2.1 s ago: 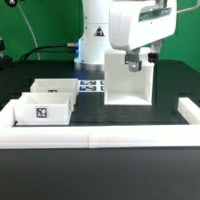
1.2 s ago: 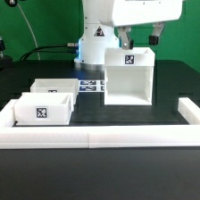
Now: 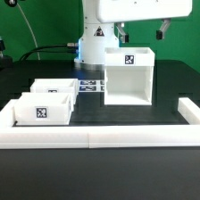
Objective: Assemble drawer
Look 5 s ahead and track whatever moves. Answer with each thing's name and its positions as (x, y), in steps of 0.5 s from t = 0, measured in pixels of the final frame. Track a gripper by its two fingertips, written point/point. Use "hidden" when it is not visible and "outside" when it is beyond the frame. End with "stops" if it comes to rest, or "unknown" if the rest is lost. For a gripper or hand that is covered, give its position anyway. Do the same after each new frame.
white drawer housing: (129, 76) (129, 76) (129, 76) (125, 77) (125, 77) (133, 85) (145, 93) (149, 95) (148, 94) (150, 92) (159, 91)
gripper: (129, 43)/(157, 40) (136, 54)/(164, 52) (138, 56)/(156, 55) (146, 55)/(147, 55) (146, 56)/(147, 55) (158, 63)/(160, 62) (174, 71)/(176, 71) (177, 72)/(179, 72) (177, 72)/(179, 72) (175, 72)/(177, 72) (170, 72)/(172, 73)

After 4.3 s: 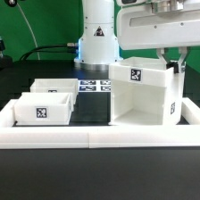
white drawer housing: (147, 93) (155, 92) (164, 91) (168, 92) (170, 93) (172, 95) stops
gripper: (173, 72)/(175, 72) (174, 72)/(175, 72) (170, 72)/(171, 73) (168, 73)/(169, 73) (177, 78)/(177, 78) (178, 78)/(178, 78) (174, 76)/(185, 81) (167, 66)/(183, 69) (164, 56)/(183, 56) (143, 56)/(180, 51) (138, 58)/(176, 52)

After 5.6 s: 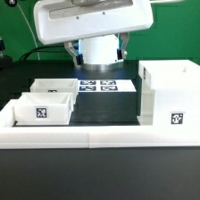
white drawer tray with knob: (44, 108) (44, 108) (44, 108) (44, 108) (44, 108) (44, 108) (44, 108) (44, 108) (44, 108) (45, 107) (48, 103)
gripper: (83, 64)/(117, 59) (84, 65)/(119, 60) (65, 76)/(99, 76) (59, 81)/(93, 81) (55, 88)/(88, 87) (53, 101)/(84, 100) (53, 109)/(83, 109) (56, 110)/(81, 109) (67, 110)/(70, 110) (68, 110)/(70, 110) (70, 100)/(72, 100)

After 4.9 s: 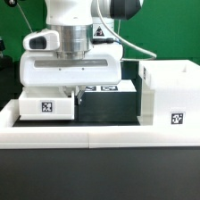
white drawer tray with knob: (47, 103) (52, 104) (59, 106) (67, 108) (76, 109) (83, 110) (89, 111) (96, 113) (103, 114) (113, 115) (119, 115)
gripper: (71, 103)/(73, 103) (70, 100)/(72, 100) (75, 104)/(77, 104) (74, 104)/(75, 104) (76, 105)/(77, 104) (79, 105)/(79, 104) (80, 105)/(80, 104) (90, 107)/(90, 106) (95, 110)/(95, 109) (98, 112)/(98, 111) (109, 112)/(109, 111)

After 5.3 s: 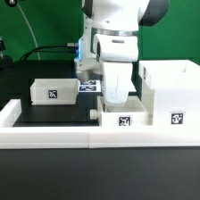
white drawer tray with knob: (122, 115) (124, 115) (127, 116) (127, 116) (128, 116) (129, 116) (130, 116) (131, 116) (131, 115) (130, 117) (130, 117)
gripper: (108, 112)/(108, 111) (110, 112)/(110, 111) (112, 112)/(112, 112) (112, 113)/(112, 112) (117, 113)/(117, 112) (117, 113)/(117, 112) (118, 113)/(118, 112) (118, 113)/(117, 112) (118, 113)/(118, 112) (119, 114)/(118, 110) (120, 100)/(119, 91)

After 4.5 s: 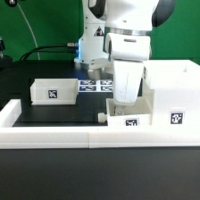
white drawer tray with knob: (130, 117) (130, 117) (130, 117) (130, 117) (130, 117) (132, 117) (134, 117) (141, 116) (156, 116) (163, 116) (164, 116)
gripper: (119, 114)/(118, 110) (120, 100)/(119, 91) (84, 84)/(86, 78) (62, 101)/(64, 92) (80, 117)/(81, 105) (96, 118)/(98, 106) (95, 119)/(97, 107) (107, 119)/(106, 107) (120, 119)/(118, 106) (128, 118)/(125, 105) (102, 109)/(103, 98)

